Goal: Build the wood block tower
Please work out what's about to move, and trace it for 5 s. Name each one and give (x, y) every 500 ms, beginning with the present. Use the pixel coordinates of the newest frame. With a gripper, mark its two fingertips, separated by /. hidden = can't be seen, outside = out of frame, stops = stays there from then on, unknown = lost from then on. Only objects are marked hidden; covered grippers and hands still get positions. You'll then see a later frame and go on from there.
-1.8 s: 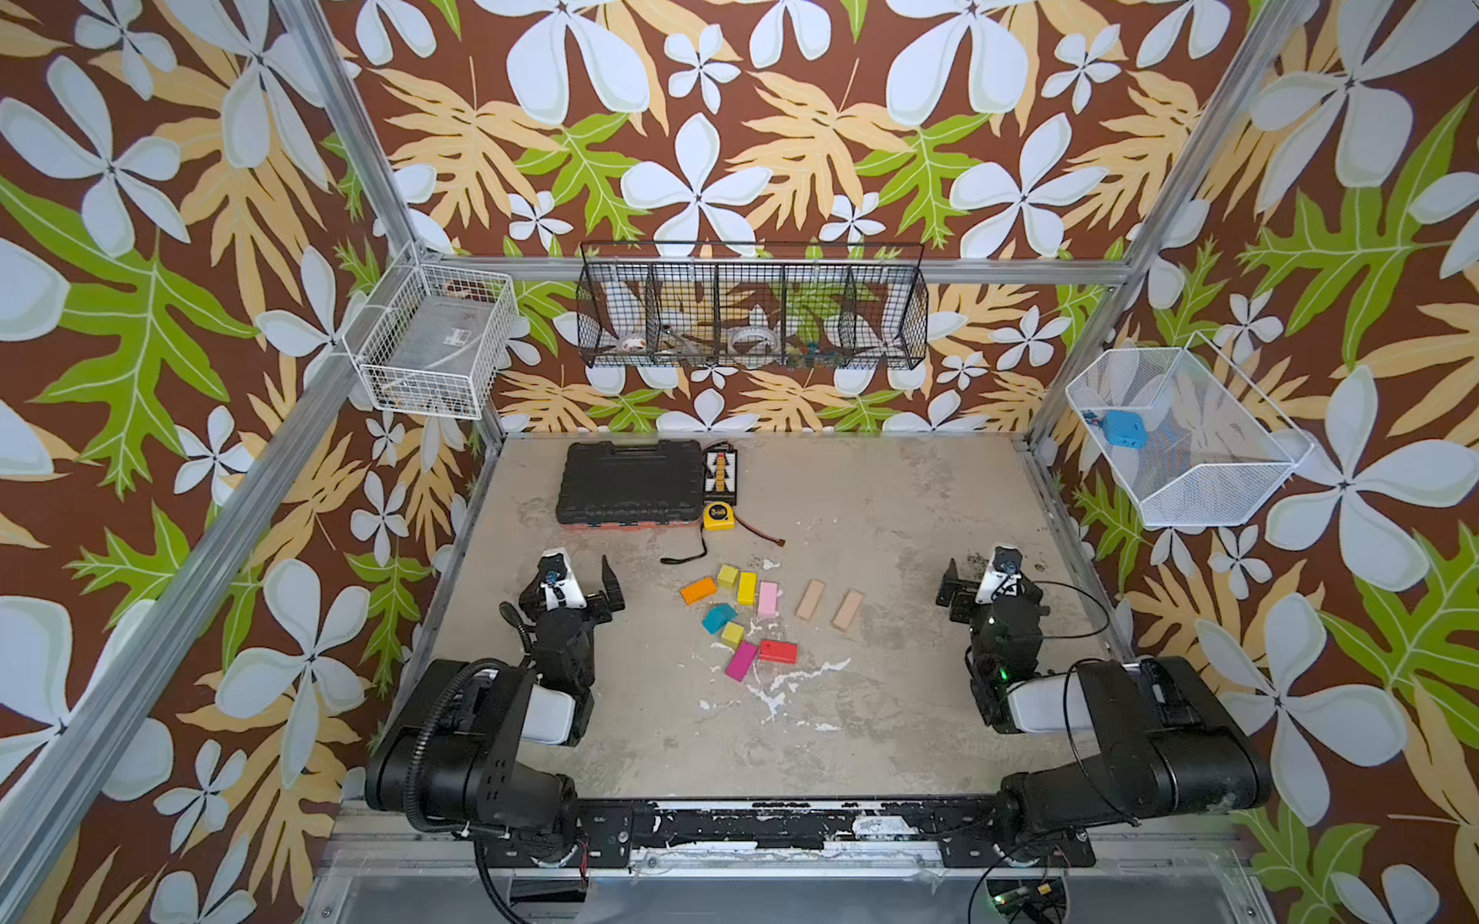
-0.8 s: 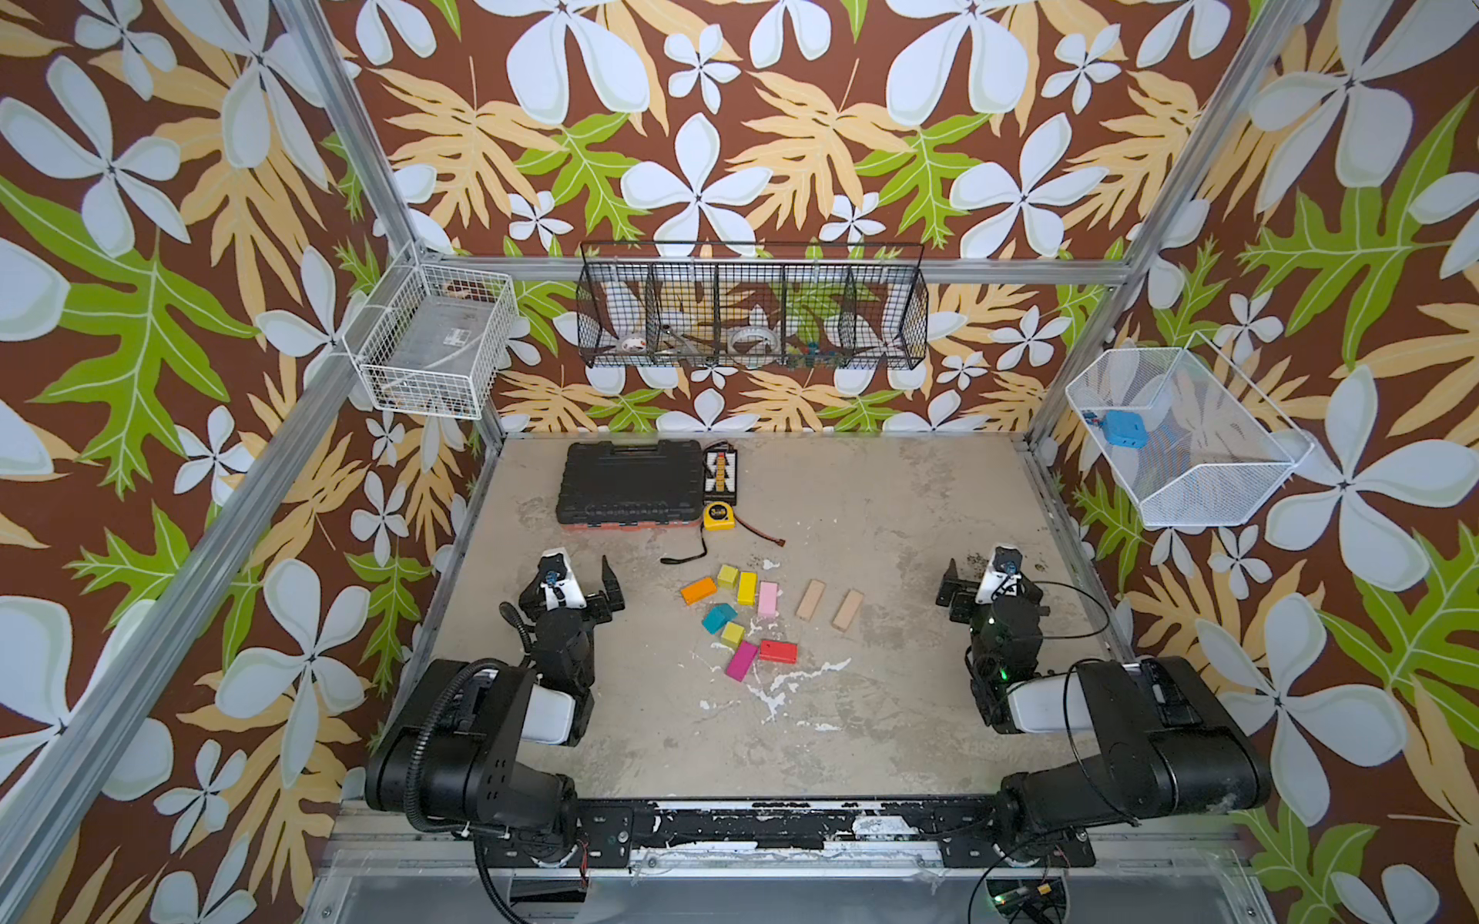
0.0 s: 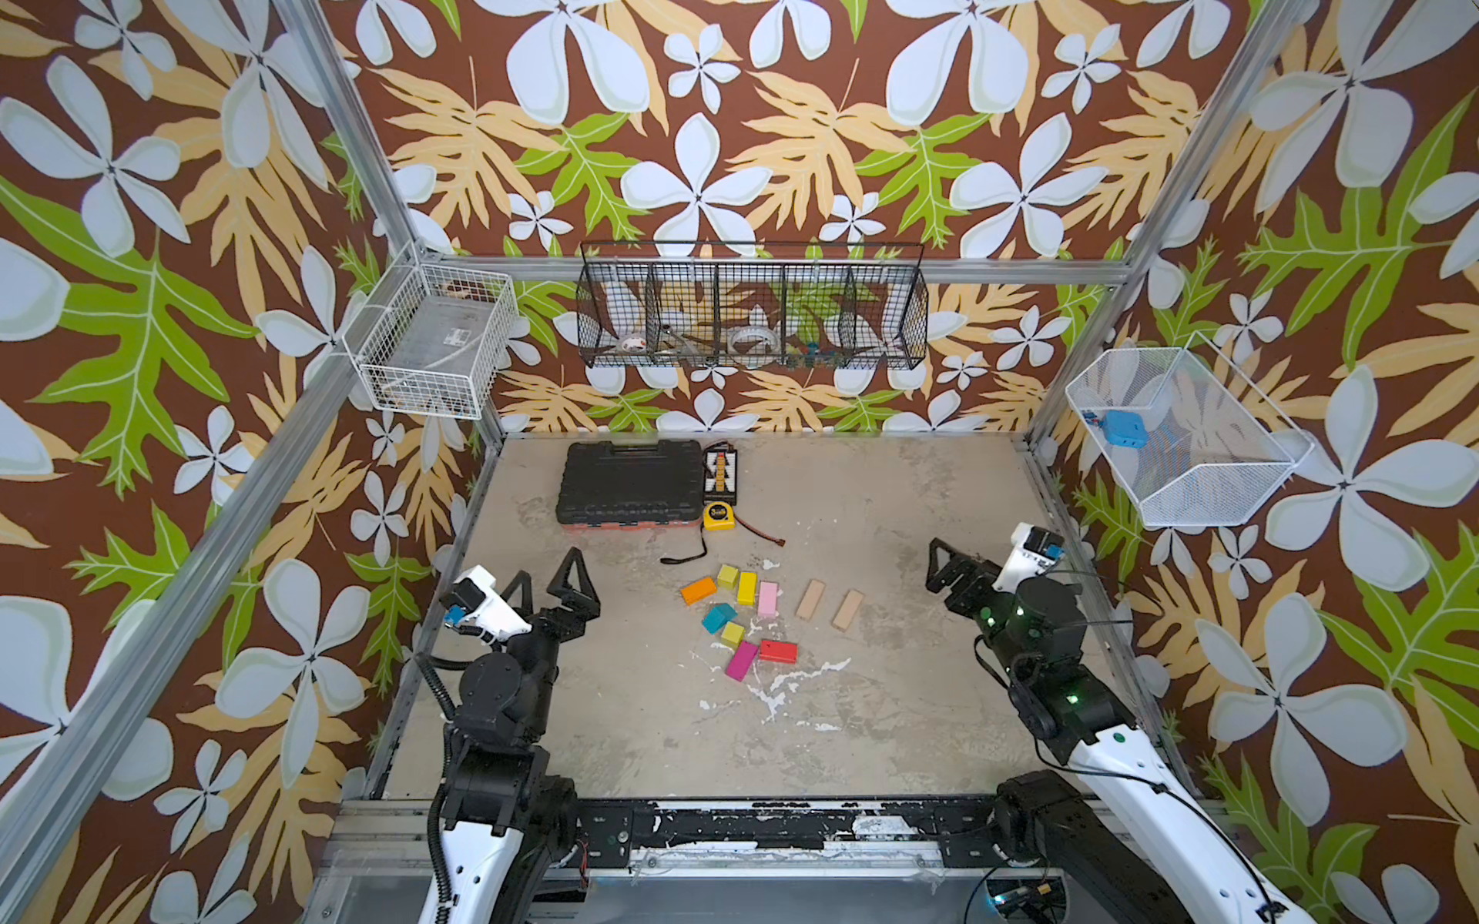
robot's left gripper: (525, 572)/(575, 549) (550, 622)/(598, 590) (562, 637)/(611, 605) (562, 631)/(610, 605) (567, 631)/(614, 606) (568, 634)/(615, 608) (571, 634)/(618, 609) (572, 631)/(619, 607) (574, 633)/(620, 608) (571, 632)/(618, 607) (544, 629)/(591, 596)
robot's right gripper: (934, 542)/(982, 563) (853, 585)/(895, 597) (853, 618)/(904, 626) (836, 619)/(882, 623) (831, 606)/(870, 610) (845, 606)/(864, 608) (866, 602)/(877, 601) (894, 578)/(905, 578) (881, 572)/(891, 572) (875, 576)/(902, 577) (889, 576)/(941, 583)

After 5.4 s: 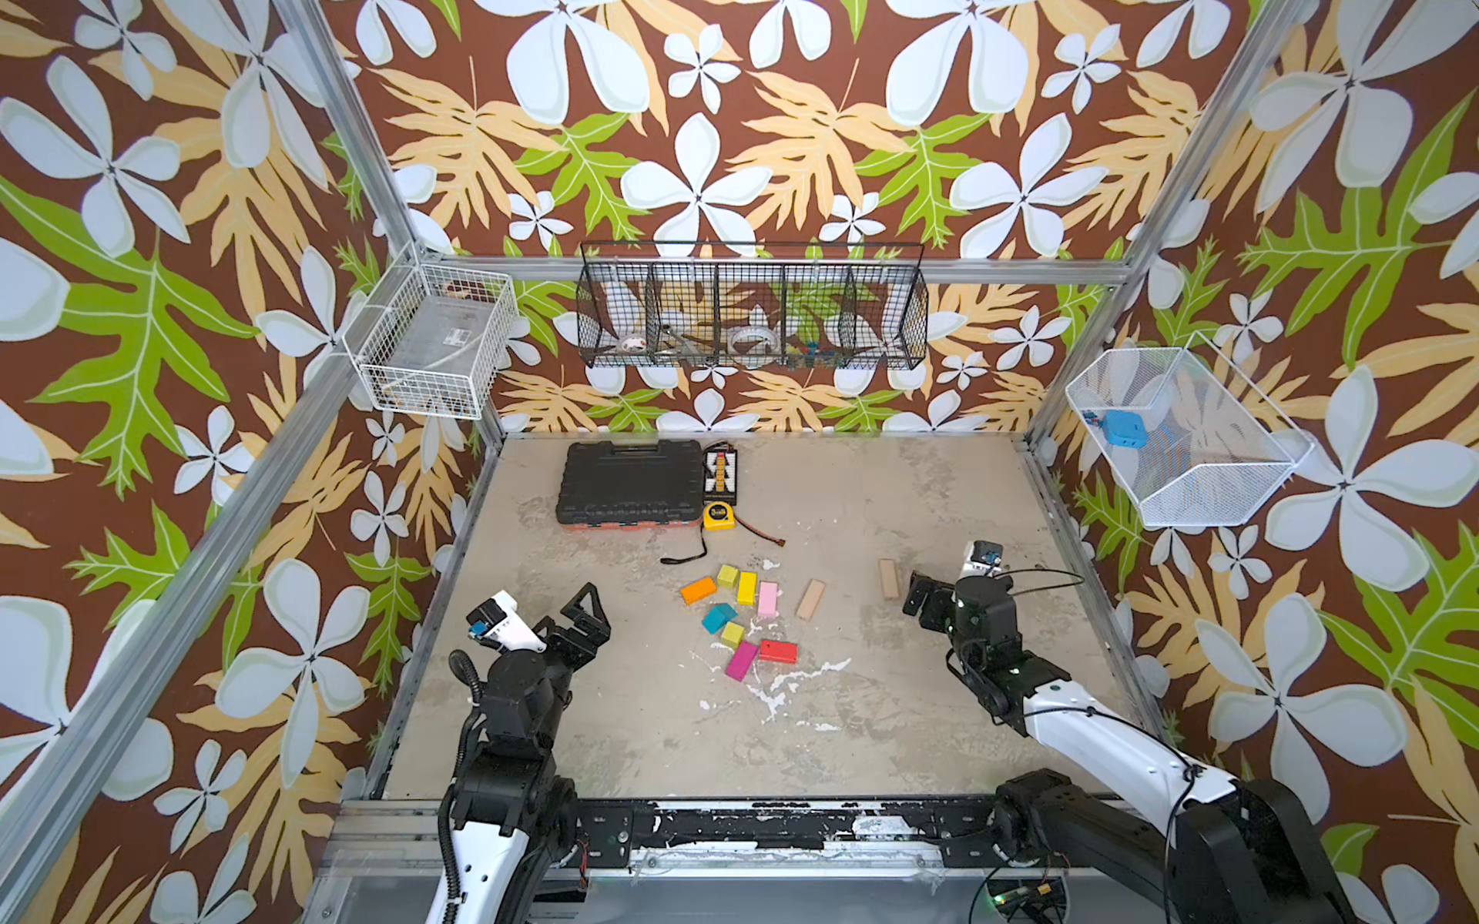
robot's left gripper: (551, 619)/(592, 587) (552, 611)/(598, 585) (640, 608)/(691, 598) (710, 610)/(756, 611) (769, 606)/(806, 613) (792, 597)/(818, 604) (803, 601)/(819, 605) (833, 588)/(848, 589) (846, 588)/(861, 588) (855, 583)/(869, 582) (859, 580)/(878, 578)
robot's right gripper: (913, 575)/(970, 588) (937, 561)/(991, 586) (963, 570)/(1016, 604) (961, 565)/(1018, 597) (945, 567)/(1003, 592) (937, 564)/(995, 587) (936, 563)/(994, 586) (947, 565)/(994, 585) (942, 568)/(965, 578) (933, 581)/(947, 587) (920, 582)/(932, 586)

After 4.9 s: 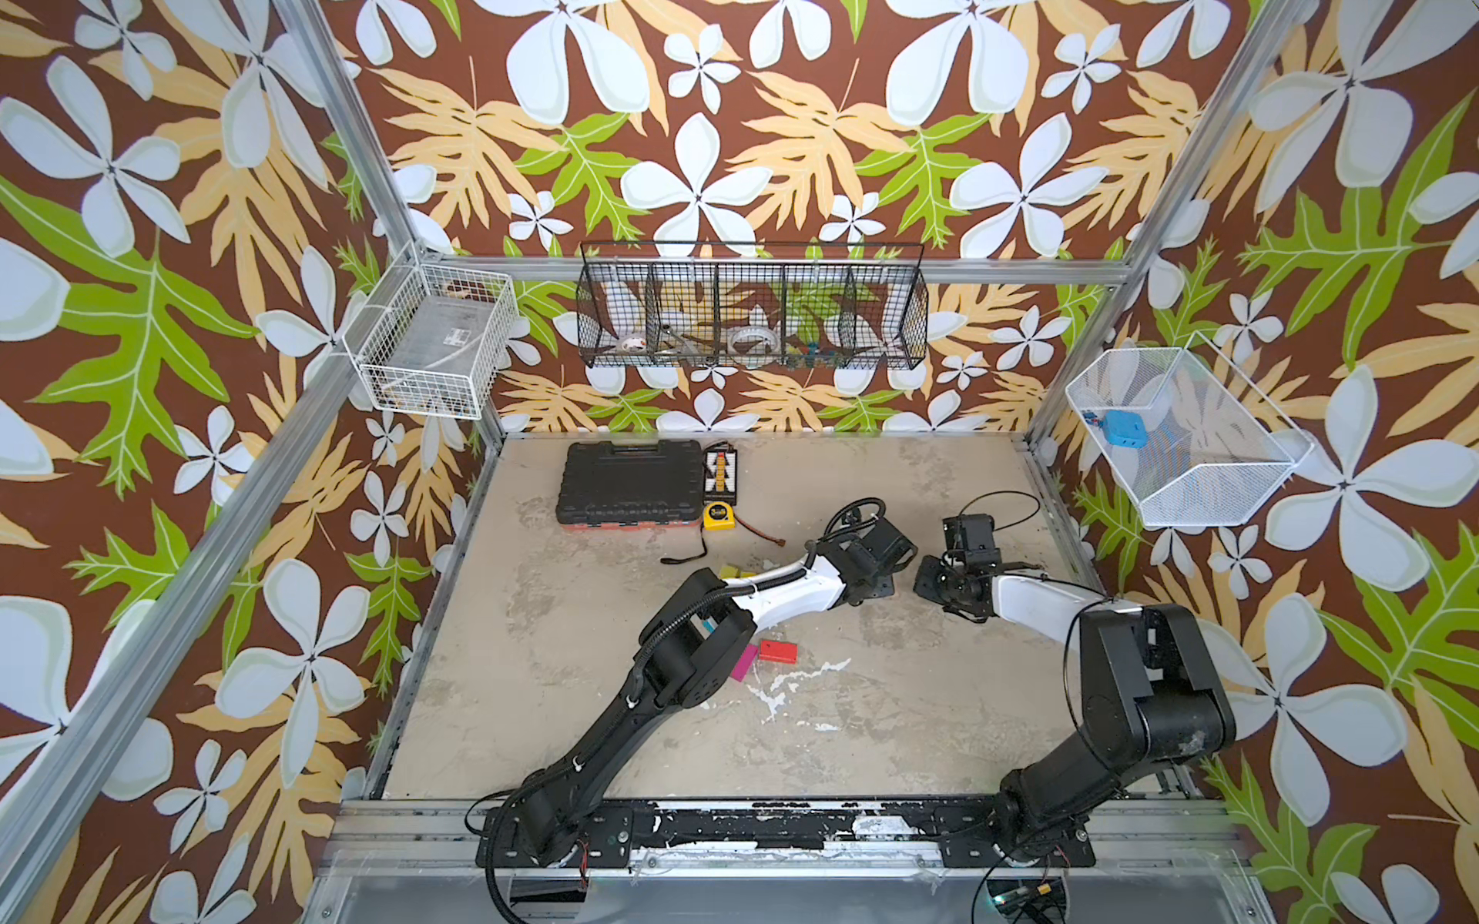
robot's left gripper: (860, 580)/(877, 578) (862, 582)/(881, 581) (863, 583)/(882, 581) (864, 583)/(880, 581) (863, 584)/(881, 581) (857, 583)/(877, 580) (856, 580)/(876, 576) (863, 578)/(882, 575) (859, 581)/(879, 577) (824, 560)/(847, 556) (617, 584)/(669, 567)
robot's right gripper: (923, 582)/(934, 586) (913, 581)/(926, 585) (905, 580)/(917, 583) (898, 580)/(910, 583) (894, 579)/(904, 581) (892, 577)/(901, 579) (891, 575)/(899, 577) (889, 574)/(897, 576) (888, 574)/(902, 577) (912, 579)/(934, 585) (906, 569)/(946, 583)

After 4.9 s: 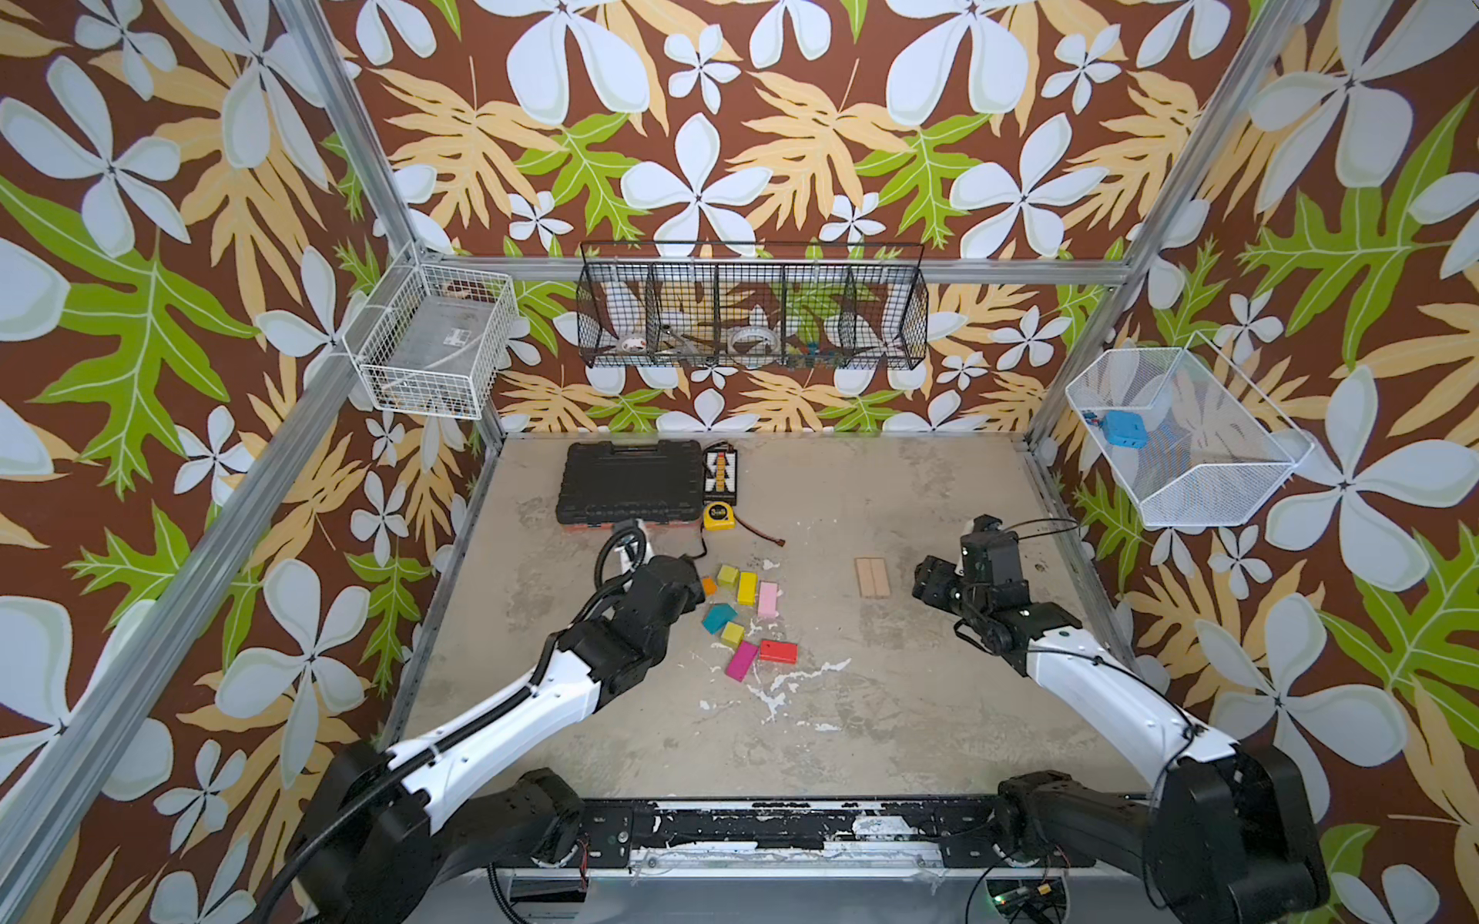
robot's left gripper: (638, 573)/(688, 559) (552, 617)/(611, 585) (552, 605)/(612, 571) stops
robot's right gripper: (916, 570)/(955, 584) (829, 582)/(867, 590) (781, 611)/(811, 614) (760, 604)/(790, 605) (754, 597)/(779, 597) (775, 599)/(788, 600) (811, 599)/(826, 603) (801, 614)/(828, 621) (774, 616)/(797, 620) (798, 590)/(846, 590) (777, 604)/(820, 594)

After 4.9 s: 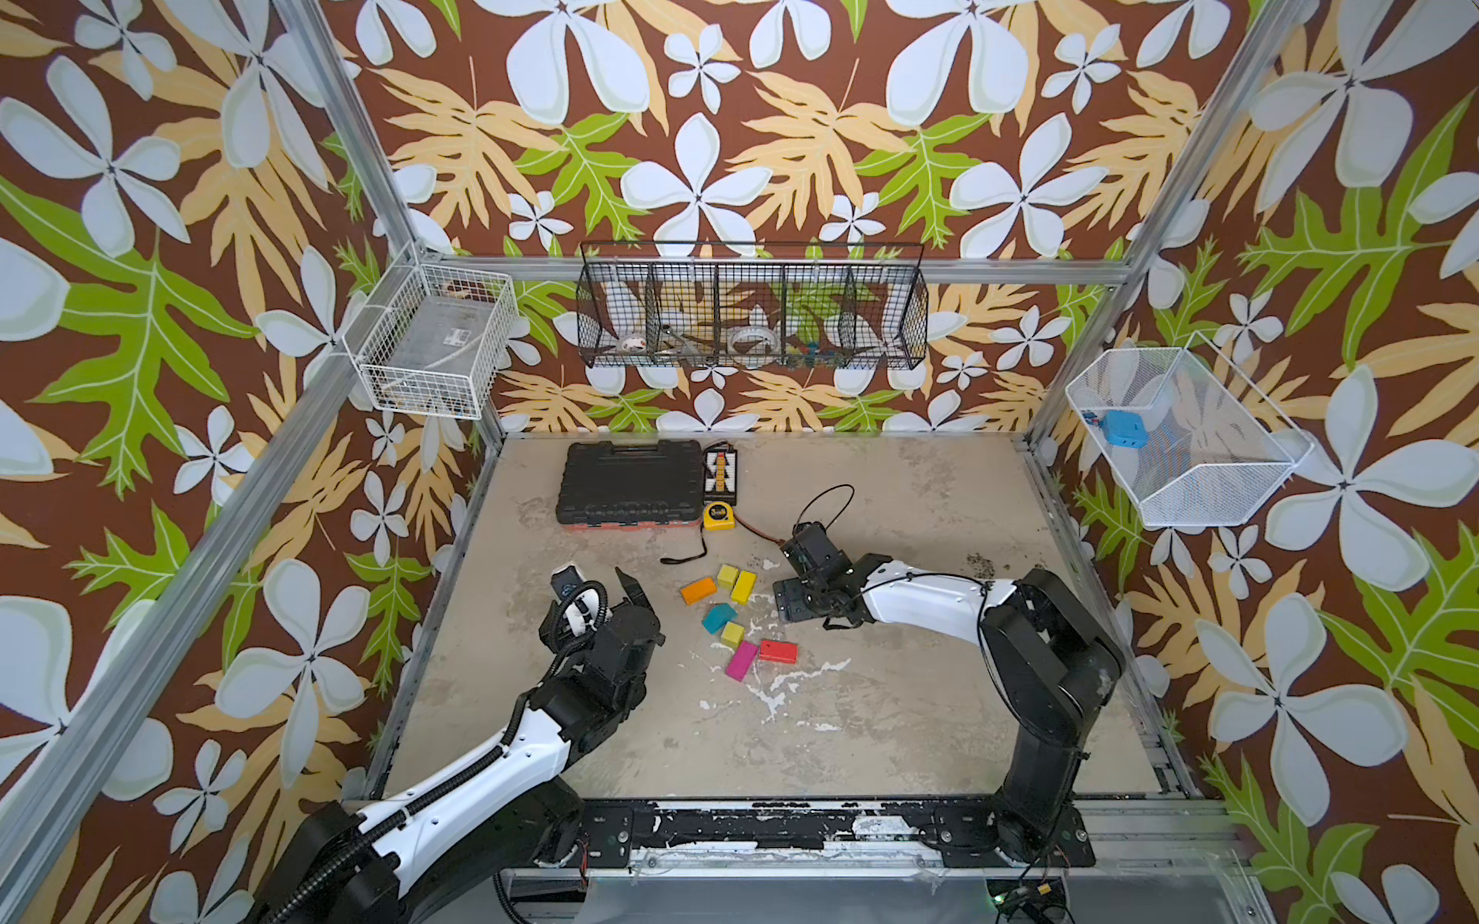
robot's left gripper: (555, 604)/(616, 572) (561, 601)/(621, 571) (567, 596)/(628, 568) (634, 578)/(688, 575) (658, 576)/(711, 580) (672, 575)/(722, 581) stops
robot's right gripper: (780, 602)/(824, 592) (783, 605)/(820, 597) (790, 606)/(820, 600) (833, 575)/(865, 573) (881, 565)/(913, 566) (869, 567)/(900, 567) (861, 563)/(891, 562) stops

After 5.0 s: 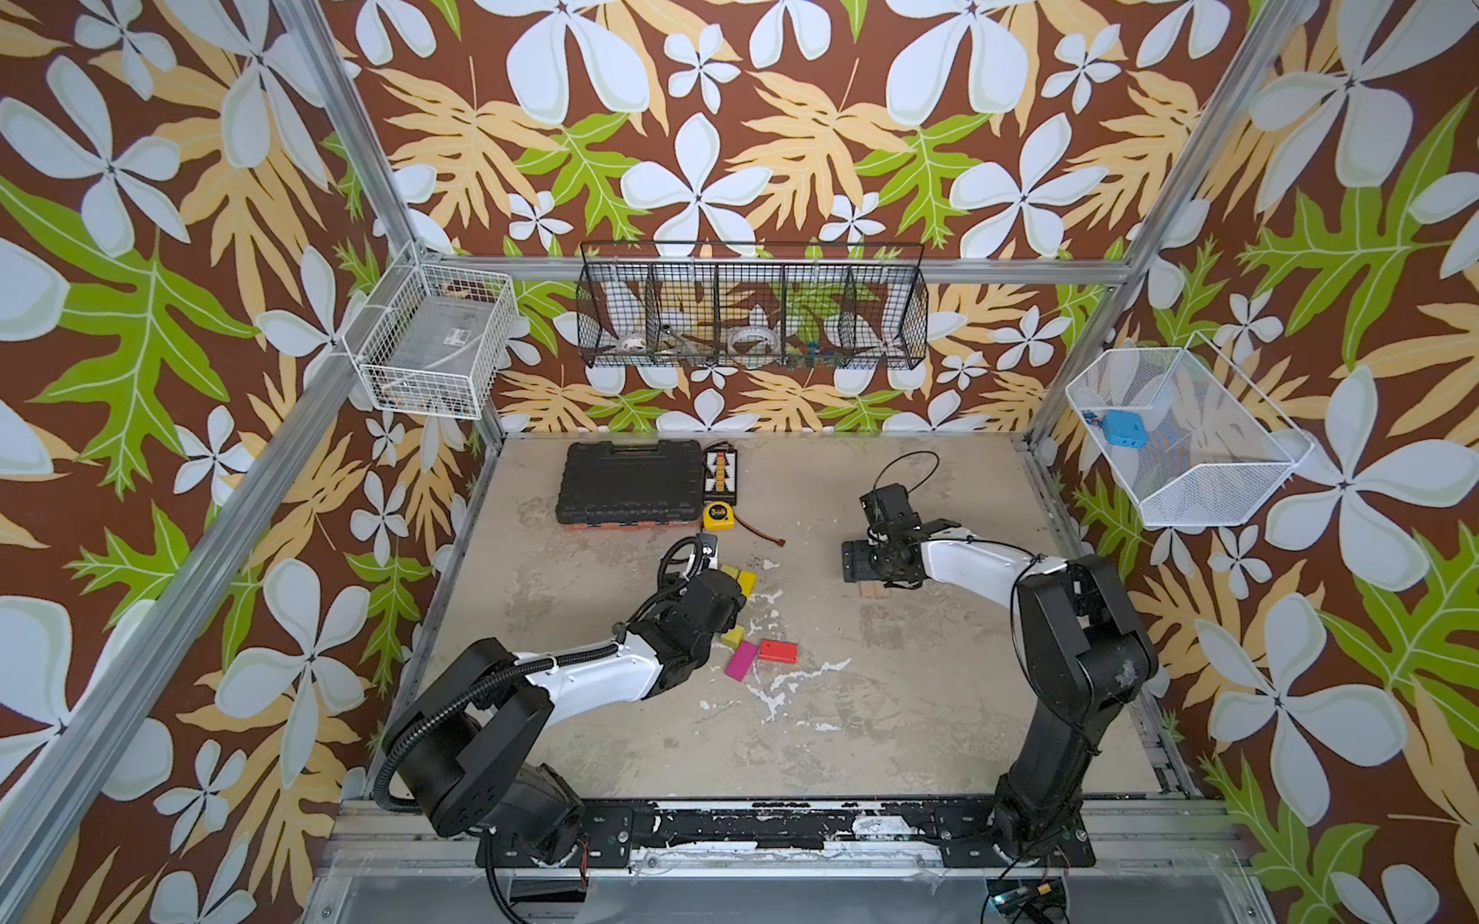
robot's left gripper: (679, 576)/(725, 584) (665, 577)/(715, 584) (574, 591)/(636, 572) (570, 597)/(628, 575) (576, 592)/(634, 571) (575, 590)/(634, 569) (575, 590)/(633, 568) (575, 590)/(633, 568) (575, 589)/(634, 569) (586, 587)/(645, 570) (630, 567)/(688, 562)
robot's right gripper: (847, 566)/(892, 565) (856, 557)/(910, 557) (830, 558)/(886, 555) (777, 635)/(824, 629) (756, 655)/(798, 649) (755, 657)/(797, 650) (758, 653)/(798, 648) (758, 651)/(788, 647) (784, 631)/(815, 628) (851, 590)/(882, 591) (888, 574)/(919, 576)

